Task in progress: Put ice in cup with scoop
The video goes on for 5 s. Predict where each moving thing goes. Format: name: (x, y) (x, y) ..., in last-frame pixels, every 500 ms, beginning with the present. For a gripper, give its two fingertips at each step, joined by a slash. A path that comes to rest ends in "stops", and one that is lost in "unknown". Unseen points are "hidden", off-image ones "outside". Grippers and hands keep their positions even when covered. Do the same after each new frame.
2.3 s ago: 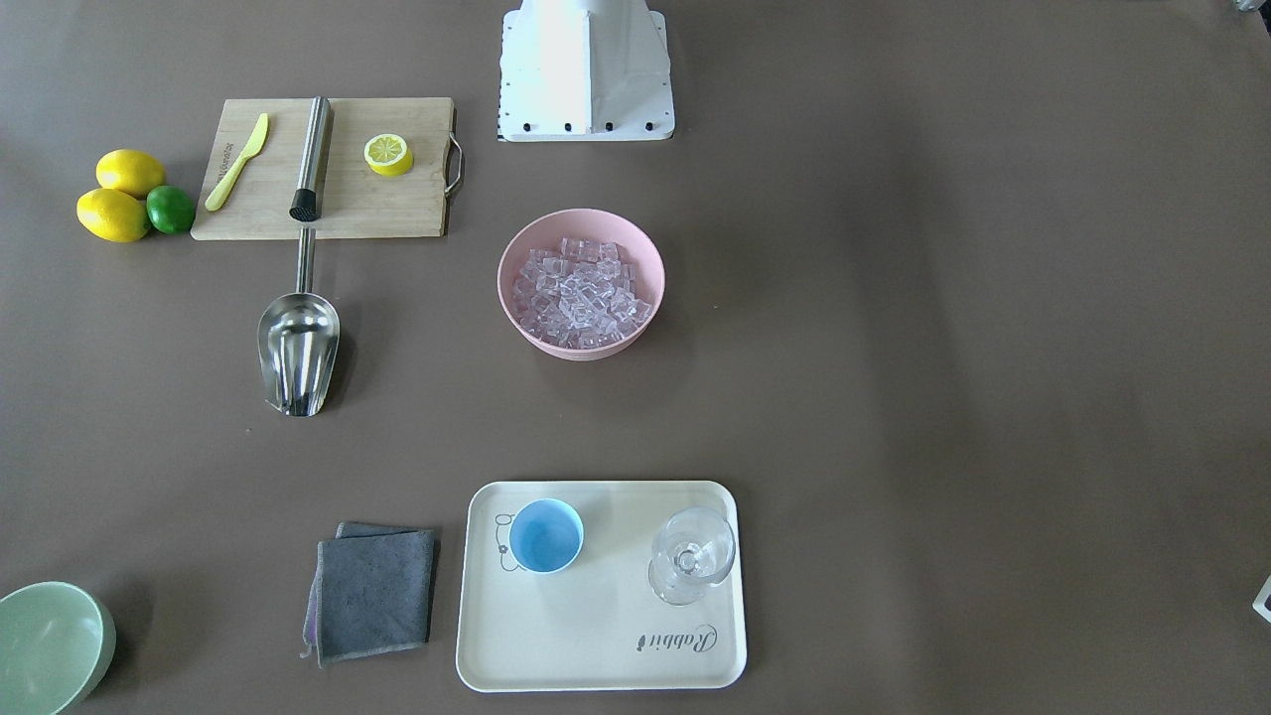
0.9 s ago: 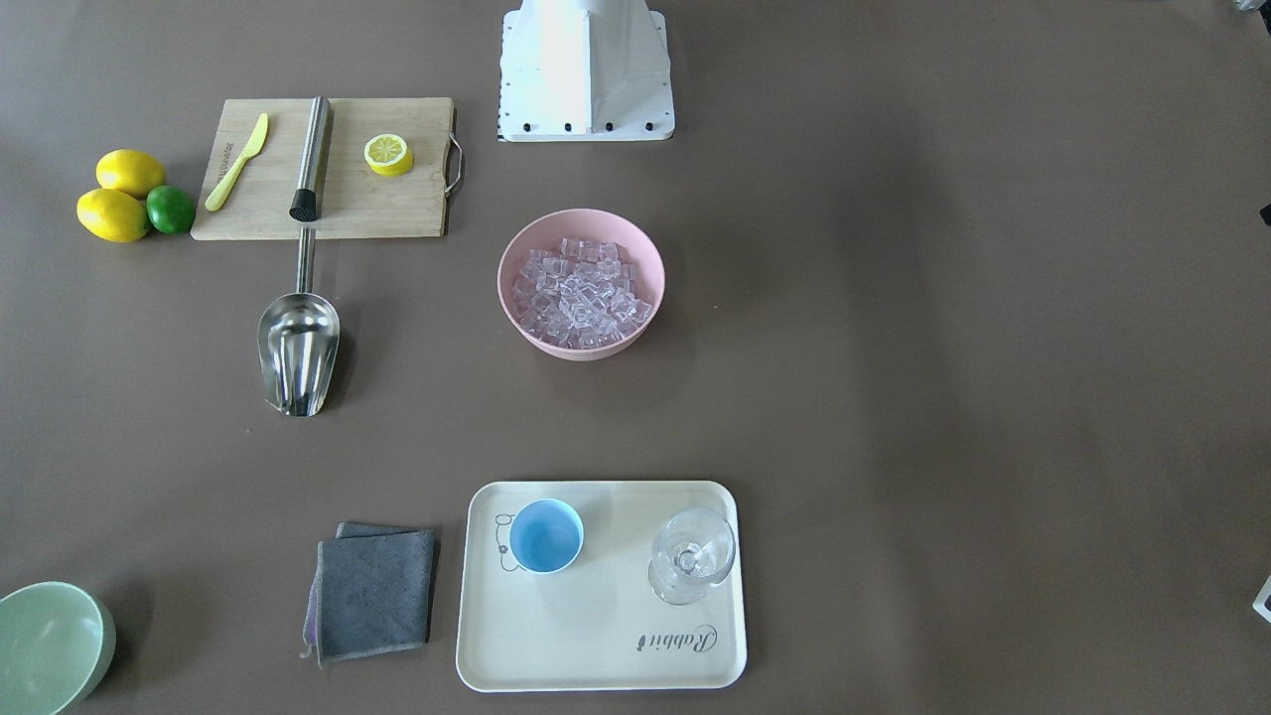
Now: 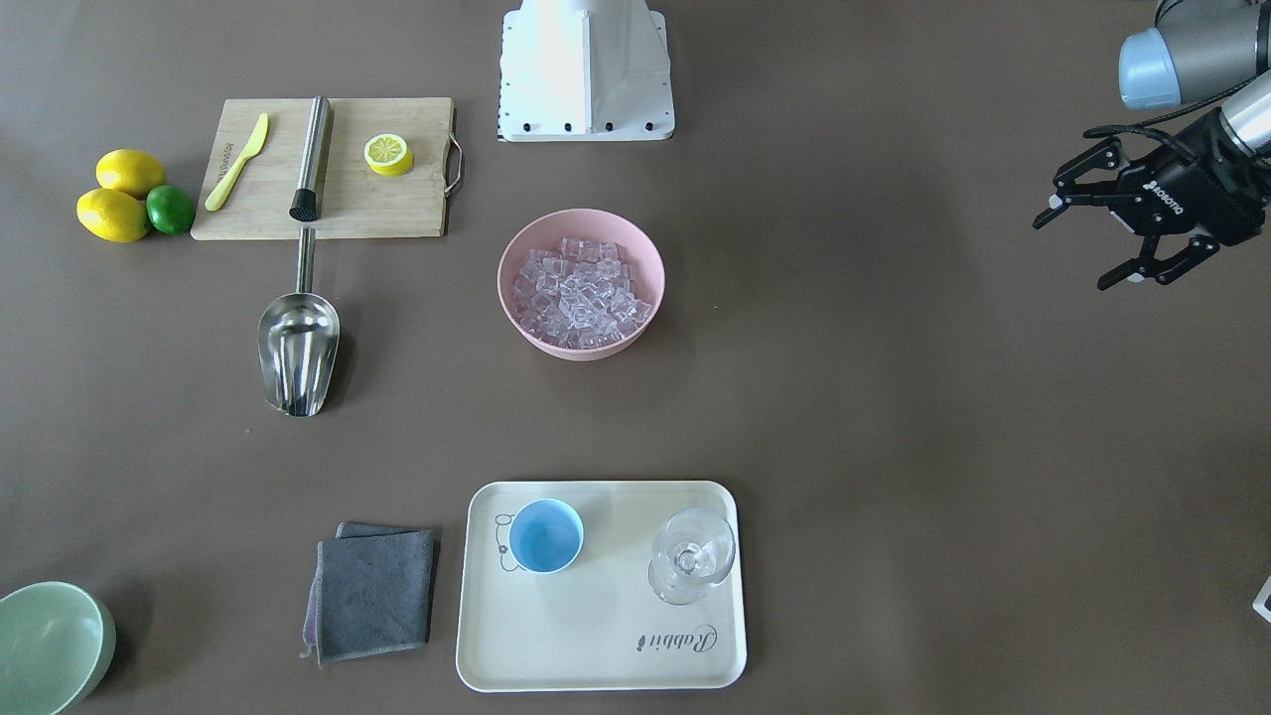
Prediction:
metal scoop: (300, 338) (300, 338) (300, 338) (300, 338) (300, 338) (298, 338) (295, 338) (292, 338) (265, 329) (237, 320) (232, 309)
robot's left gripper: (1098, 280)/(1039, 226) (1039, 283)/(986, 225) (948, 294)/(902, 233) (878, 295)/(839, 234) (805, 280)/(772, 223) (756, 277)/(730, 221) (749, 293)/(720, 239) (732, 284)/(702, 234) (715, 277)/(689, 227) (690, 297)/(666, 246) (688, 305)/(663, 254)
robot's right gripper: outside (200, 262)/(122, 264) (312, 243)/(242, 244) (336, 248)/(276, 249) (333, 250)/(281, 251) (332, 253)/(280, 254) (330, 256)/(282, 256) (316, 258)/(300, 258) (314, 247)/(298, 249) (253, 227)/(233, 229) (237, 234)/(217, 238)

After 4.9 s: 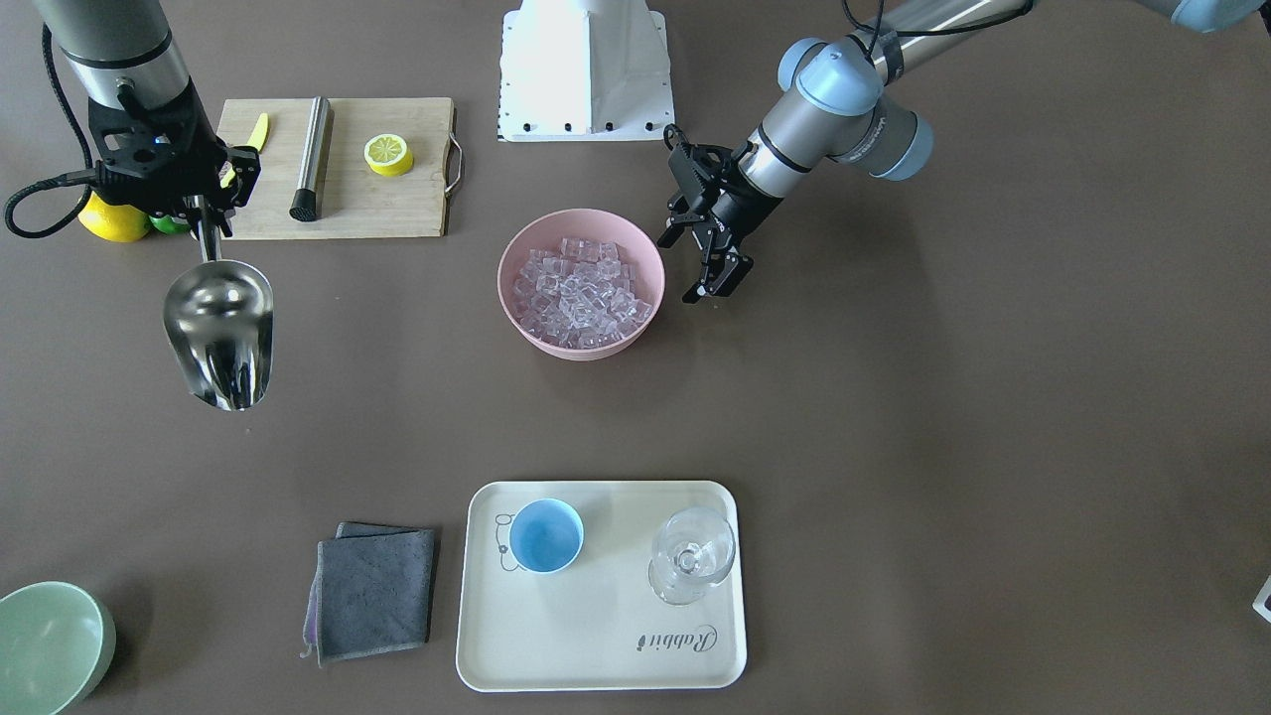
metal scoop: (216, 314) (277, 295) (297, 265) (381, 225) (428, 203) (459, 189) (473, 194) (485, 202) (497, 210) (511, 233) (523, 250)
robot's right gripper: (227, 231)/(206, 234) (247, 214)/(229, 221) (235, 175)/(216, 183) (292, 141)/(277, 152) (338, 98)/(325, 111) (368, 87)/(356, 101) (385, 103)/(374, 117) (408, 125)/(399, 140) (416, 131)/(407, 145) (424, 158)/(416, 173) (435, 191)/(427, 206)

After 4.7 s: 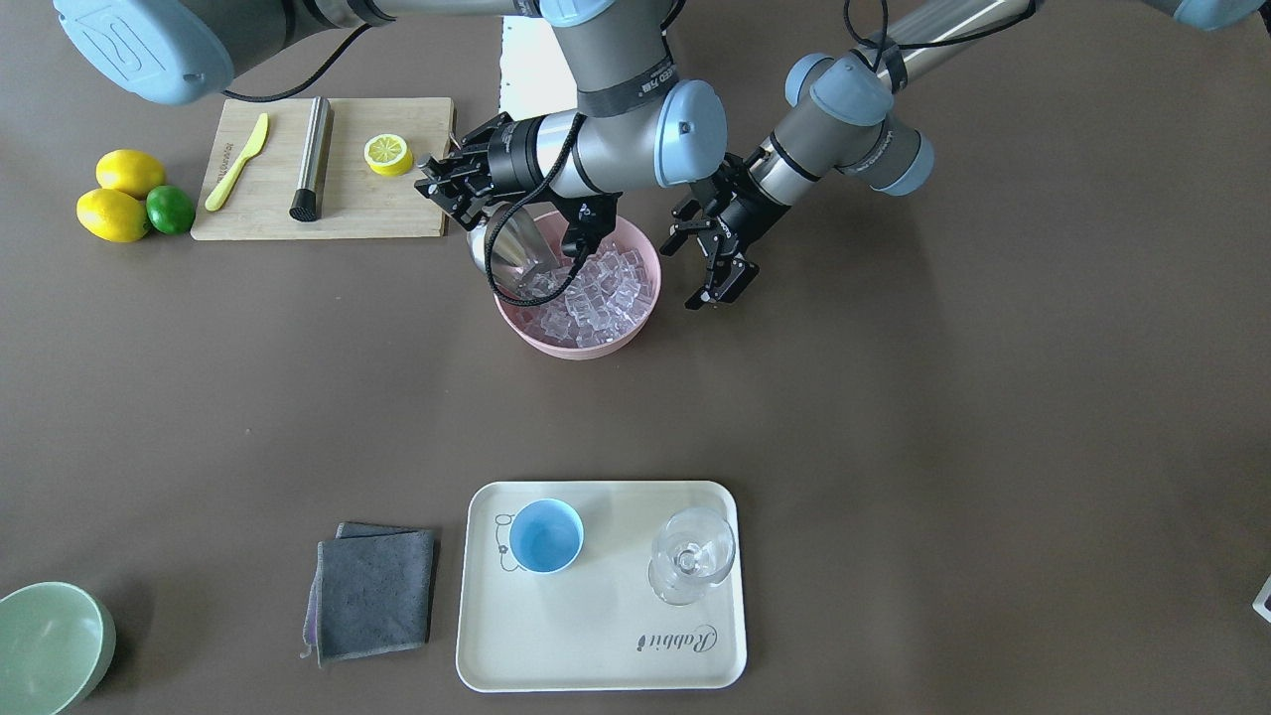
metal scoop: (518, 244) (528, 256) (536, 266) (538, 262) (540, 258) (543, 255) (546, 251) (553, 235) (560, 221) stops
clear ice cubes: (582, 286) (587, 283) (592, 279) (593, 272) (596, 266) (599, 262) (603, 257) (603, 241) (604, 226) (605, 218) (593, 222)
robot's right gripper: (429, 174)/(421, 188) (440, 201)/(433, 215) (436, 217)/(429, 231) (431, 224)/(426, 238) (436, 233)/(431, 247) (440, 243)/(437, 257) (441, 243)/(439, 257) (450, 238)/(450, 252) (460, 230)/(461, 245) stops

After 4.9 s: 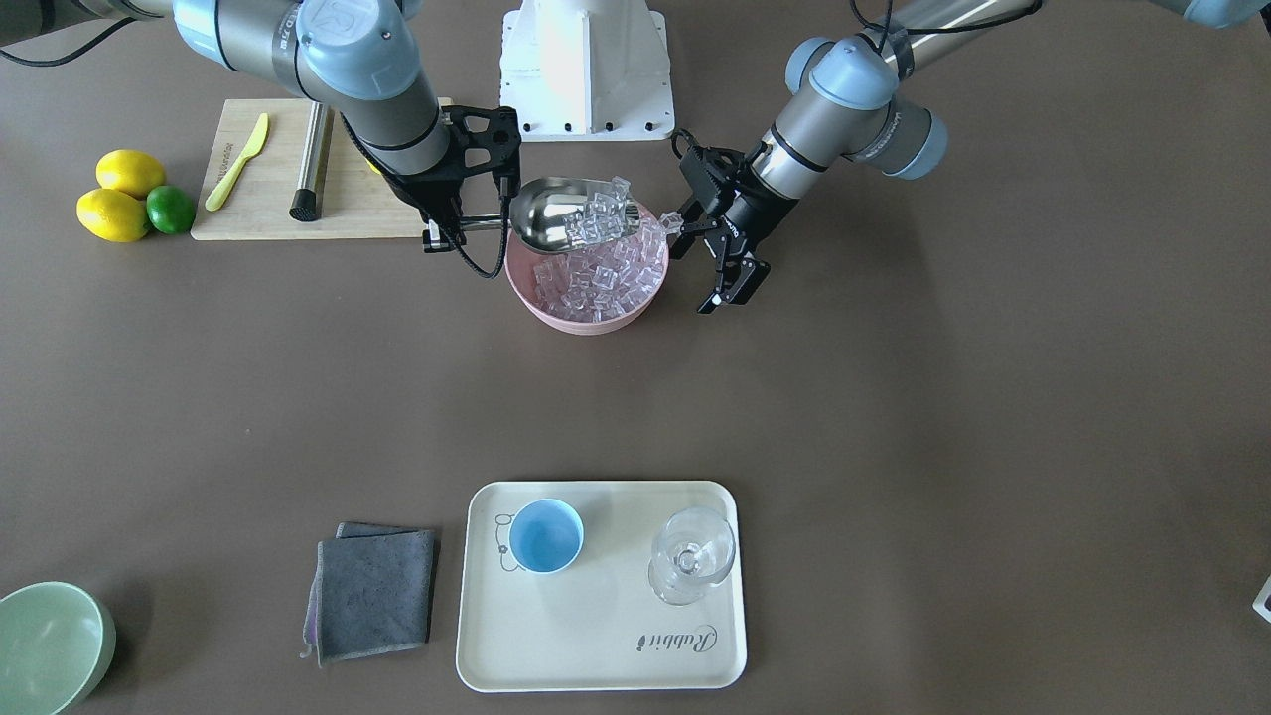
metal scoop: (558, 214) (551, 231) (528, 280) (496, 348) (465, 415) (490, 435) (518, 451) (533, 443) (545, 429) (545, 419) (545, 410)
clear ice cubes: (598, 217) (580, 238) (549, 295) (511, 371) (473, 446) (494, 466) (519, 483) (532, 474) (543, 457) (543, 466) (543, 478)
robot's left gripper: (702, 314)/(674, 263) (708, 322)/(678, 271) (708, 325)/(677, 275) (708, 322)/(676, 271) (703, 316)/(670, 265) (721, 307)/(687, 255) (787, 301)/(748, 248) (902, 308)/(850, 256) (1075, 306)/(1003, 265) (1226, 281)/(1150, 257) outside/(1251, 242)
robot's right gripper: (458, 226)/(459, 242) (450, 226)/(448, 243) (441, 235)/(434, 251) (422, 255)/(408, 268) (446, 306)/(428, 313) (489, 346)/(470, 349) (535, 338)/(516, 339) (558, 327)/(539, 327) (568, 310)/(550, 310) (574, 296)/(556, 296) (573, 284)/(554, 284)

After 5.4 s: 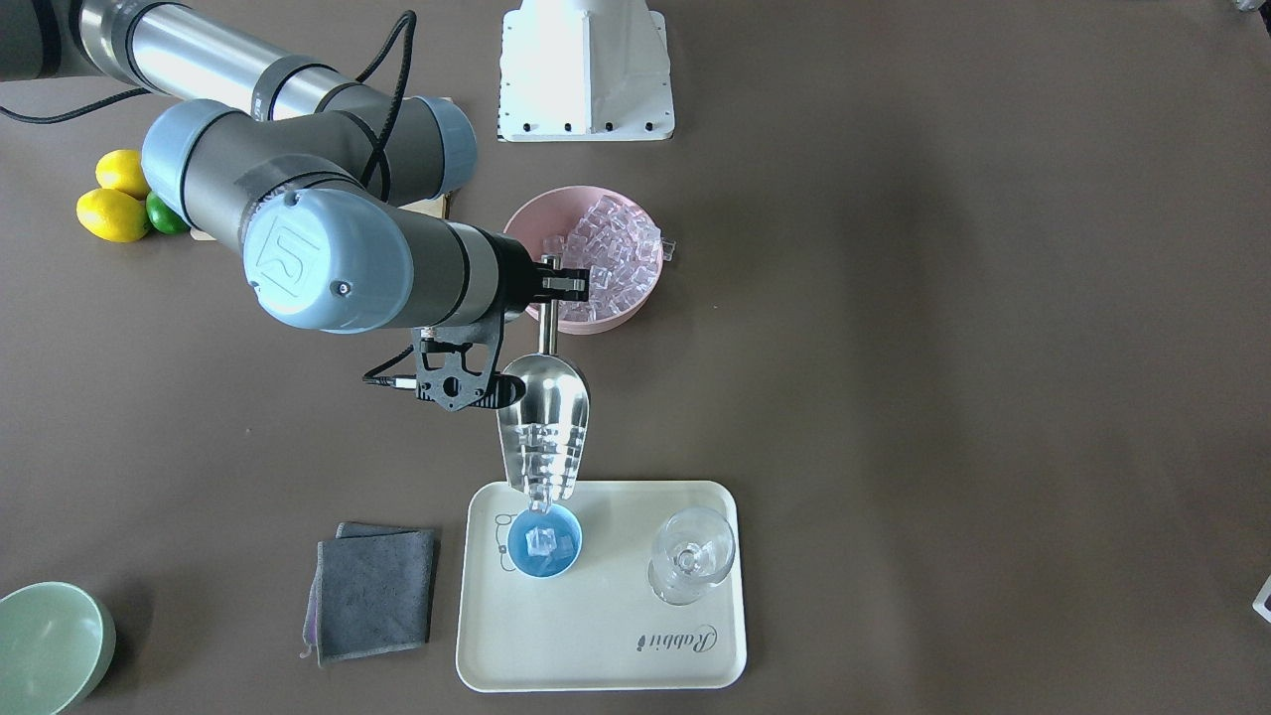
metal scoop: (544, 403) (544, 401) (531, 418) (514, 435) (435, 430) (370, 405) (326, 349) (302, 328) (298, 339) stops
clear ice cubes: (542, 489) (546, 544) stops
robot's right gripper: (569, 286)/(550, 285) (569, 285)/(551, 283) (567, 286)/(549, 285) (542, 316)/(524, 315) (453, 341)/(434, 342) (391, 296)/(371, 299) (343, 240)/(325, 242) (321, 235)/(304, 234) (319, 258)/(303, 258) (322, 264)/(306, 264) (332, 262)/(304, 263)

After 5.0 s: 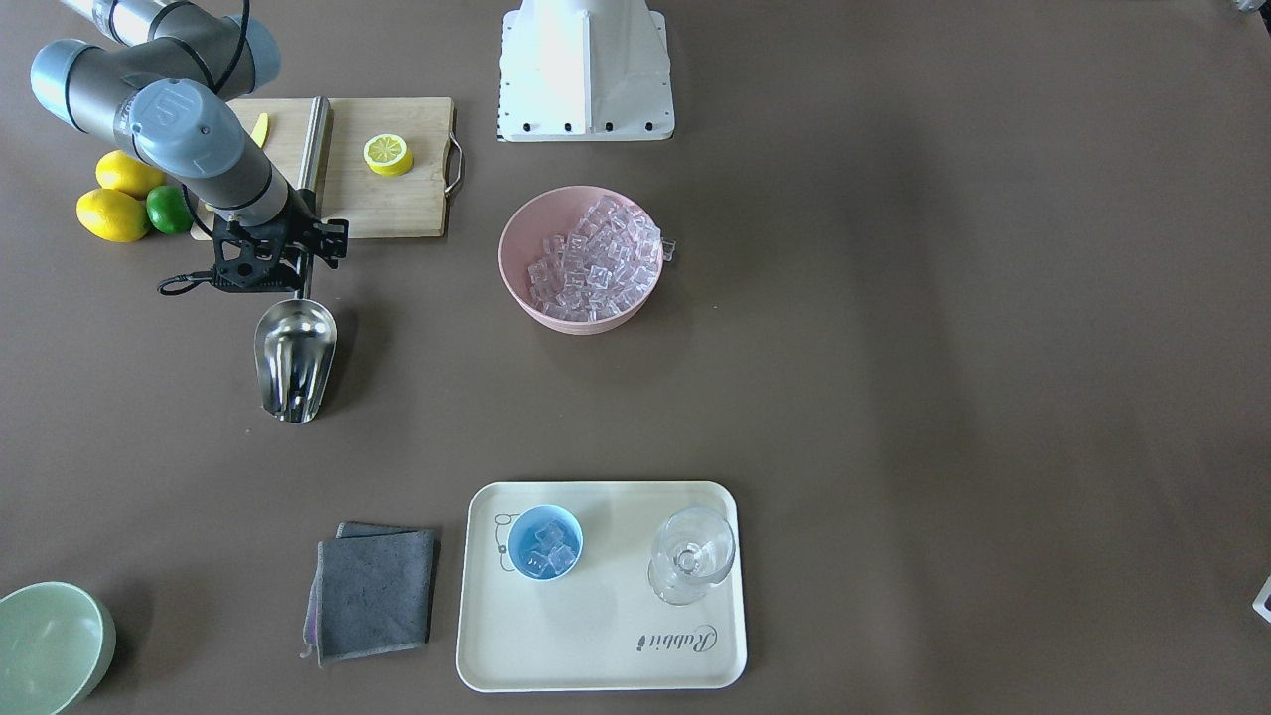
robot's right gripper: (333, 262)/(303, 263) (349, 259)/(283, 259) (327, 270)/(257, 269) (291, 282)/(217, 282) (134, 293)/(48, 302) outside outside outside outside outside outside

